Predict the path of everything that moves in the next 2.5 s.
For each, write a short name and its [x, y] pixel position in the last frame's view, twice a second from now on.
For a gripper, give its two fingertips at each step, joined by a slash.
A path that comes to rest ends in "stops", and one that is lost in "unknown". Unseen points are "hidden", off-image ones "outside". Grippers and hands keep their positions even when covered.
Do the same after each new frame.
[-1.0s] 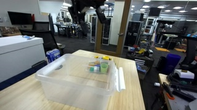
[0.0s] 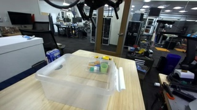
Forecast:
gripper: [116, 19]/[97, 27] [94, 19]/[75, 20] [84, 26]/[63, 25] [86, 31]/[64, 33] [88, 30]/[70, 33] [94, 28]/[85, 33]

